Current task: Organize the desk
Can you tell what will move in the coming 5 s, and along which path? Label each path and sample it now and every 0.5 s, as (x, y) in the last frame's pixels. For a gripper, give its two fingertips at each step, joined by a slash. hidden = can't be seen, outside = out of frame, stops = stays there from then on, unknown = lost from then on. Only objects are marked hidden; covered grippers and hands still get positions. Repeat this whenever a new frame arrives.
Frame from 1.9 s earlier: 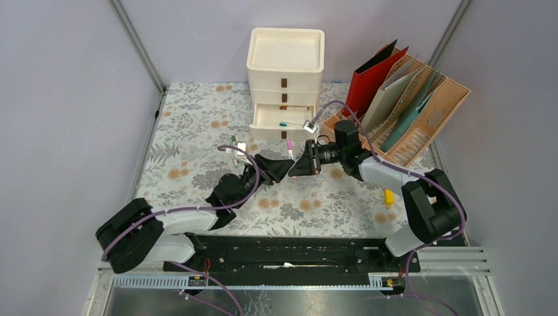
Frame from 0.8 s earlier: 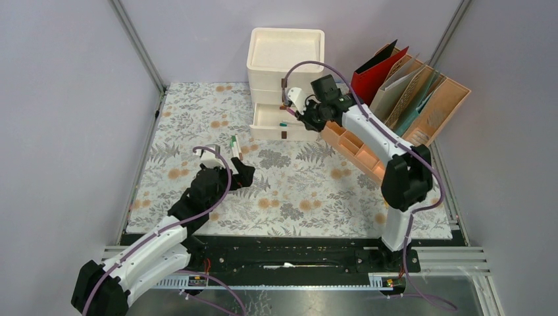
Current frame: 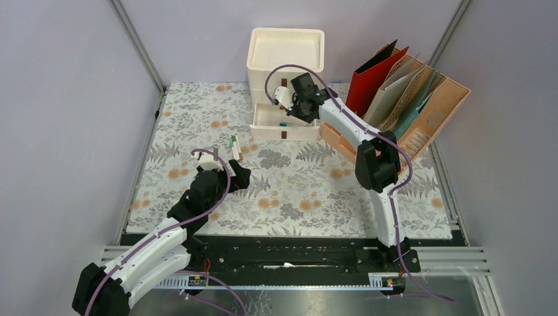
light-green-capped white marker: (234, 150) (234, 150) (234, 150) hidden hidden (234, 150) (234, 152) (233, 152) (231, 157) (233, 168) (240, 172)
robot's left gripper: (227, 173)/(249, 169) (227, 172)/(248, 168) (227, 175)/(247, 169) (225, 171)/(245, 162) (224, 161)/(238, 155) (224, 156)/(231, 152) (227, 155)/(234, 152) (227, 154)/(232, 153) (227, 158)/(227, 158) (231, 164)/(231, 164) (236, 167)/(242, 164)
robot's right gripper: (306, 117)/(306, 116) (305, 119)/(308, 113) (303, 124)/(308, 116) (318, 148)/(324, 138) (324, 154)/(329, 145) (322, 157)/(326, 148) (321, 158)/(325, 150) (321, 158)/(325, 150) (321, 158)/(325, 150) (319, 161)/(322, 153) (314, 164)/(317, 157)

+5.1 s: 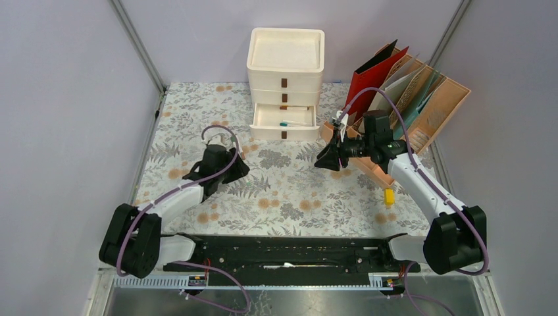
light-green-capped white marker: (242, 173) (245, 173) (244, 174) (241, 179) (255, 174) (277, 167) (290, 166) (293, 166) (293, 167) (297, 151) (296, 121)
robot's left gripper: (236, 172)/(248, 168) (238, 171)/(247, 167) (240, 169)/(243, 169) (237, 176)/(239, 175) (252, 172)/(253, 171) (277, 163)/(278, 162) (290, 164)/(291, 163) (292, 161)/(293, 161) (274, 156)/(285, 154) (237, 163)/(258, 159) (228, 171)/(249, 167)
robot's right gripper: (314, 164)/(317, 157) (314, 164)/(316, 157) (314, 164)/(316, 157) (314, 164)/(316, 157) (306, 170)/(307, 165) (295, 175)/(296, 170) (291, 175)/(293, 172) (290, 175)/(290, 175) (291, 177)/(291, 177) (298, 166)/(298, 166) (304, 120)/(305, 120)

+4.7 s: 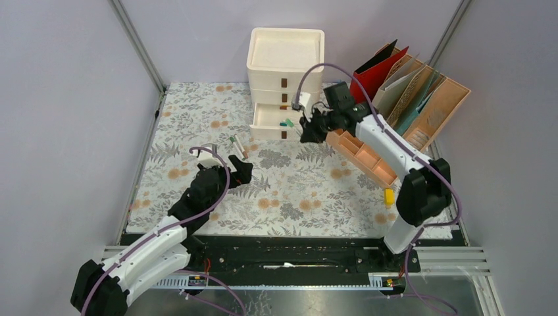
light-green-capped white marker: (296, 130) (295, 113) (295, 115) (296, 121) stops
dark-green-capped white marker: (236, 148) (236, 148) (236, 148) (236, 148) hidden hidden (236, 148) (235, 150) (232, 152) (240, 157) (249, 162)
robot's left gripper: (230, 168)/(251, 164) (227, 171)/(248, 167) (227, 171)/(249, 167) (229, 172)/(248, 164) (227, 163)/(248, 152) (229, 152)/(239, 147) (232, 149)/(238, 146) (230, 150)/(237, 148) (229, 150)/(231, 150) (225, 164)/(228, 163) (238, 167)/(240, 166)
robot's right gripper: (302, 140)/(302, 139) (306, 115)/(306, 115) (303, 118)/(307, 110) (305, 141)/(308, 133) (315, 165)/(318, 157) (314, 166)/(316, 158) (314, 166)/(316, 158) (314, 167)/(316, 159) (314, 167)/(316, 159) (313, 168)/(314, 160) (306, 173)/(307, 166)

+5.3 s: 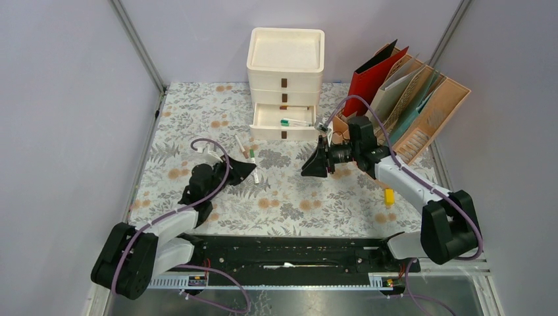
dark-green-capped white marker: (255, 166) (279, 166) (291, 161) (294, 161) (294, 156) (296, 122) (295, 106) (294, 108) (295, 114) (296, 119) (296, 122)
robot's left gripper: (254, 165)/(255, 164) (278, 163)/(279, 163) (292, 160)/(293, 160) (293, 160)/(294, 160) (263, 158)/(279, 159) (238, 171)/(258, 169) (232, 178)/(253, 175) (230, 180)/(251, 177) (232, 180)/(252, 176) (234, 173)/(252, 166) (233, 157)/(253, 147)
robot's right gripper: (301, 173)/(302, 168) (296, 172)/(297, 168) (291, 175)/(292, 171) (291, 174)/(291, 174) (293, 169)/(293, 168) (302, 131)/(303, 130) (302, 110)/(302, 110) (306, 118)/(308, 113) (302, 123)/(307, 115) (307, 155)/(310, 146) (309, 162)/(312, 153)

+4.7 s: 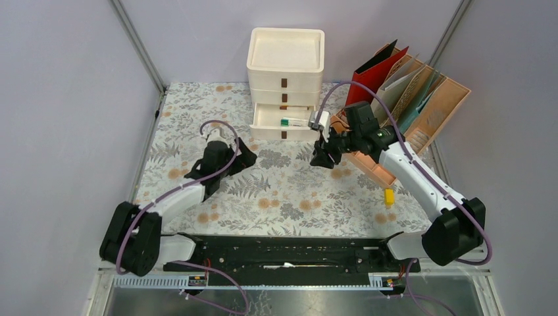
brown-capped white marker: hidden hidden (242, 147) (239, 150) (237, 165) (256, 166) (272, 163) (281, 162) (286, 162) (287, 162) (291, 152)
robot's left gripper: (236, 164)/(255, 155) (233, 148)/(247, 142) (235, 148)/(243, 145) (237, 149)/(237, 149) (236, 163)/(236, 163) (255, 165)/(256, 165) (272, 161)/(272, 161) (281, 161)/(281, 161) (285, 159)/(285, 159) (284, 160)/(288, 160) (252, 155)/(270, 159)
robot's right gripper: (310, 163)/(313, 154) (309, 162)/(311, 153) (309, 163)/(311, 154) (309, 163)/(311, 154) (304, 168)/(306, 160) (295, 167)/(297, 161) (290, 165)/(291, 160) (286, 168)/(287, 164) (283, 172)/(283, 169) (283, 172)/(283, 171) (289, 166)/(290, 165)

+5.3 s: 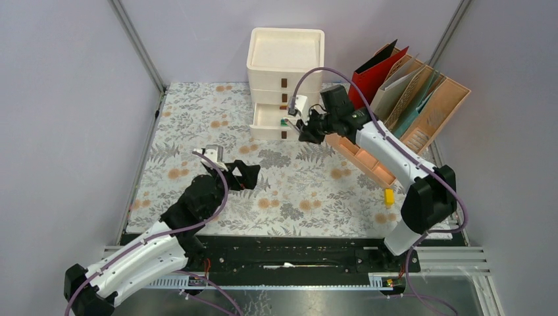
brown-capped white marker: (298, 130) (295, 118) (294, 114) (296, 120) stops
robot's left gripper: (236, 163)/(259, 165) (226, 165)/(250, 165) (223, 166)/(247, 166) (223, 167)/(247, 167) (225, 168)/(249, 167) (236, 163)/(259, 161) (249, 155)/(269, 150) (259, 158)/(276, 152) (271, 163)/(280, 156) (278, 149)/(280, 147) (273, 141)/(274, 140)
robot's right gripper: (300, 138)/(300, 137) (301, 116)/(302, 115) (300, 118)/(300, 117) (301, 119)/(303, 115) (300, 120)/(303, 113) (310, 138)/(313, 129) (310, 157)/(313, 148) (317, 167)/(319, 159) stops

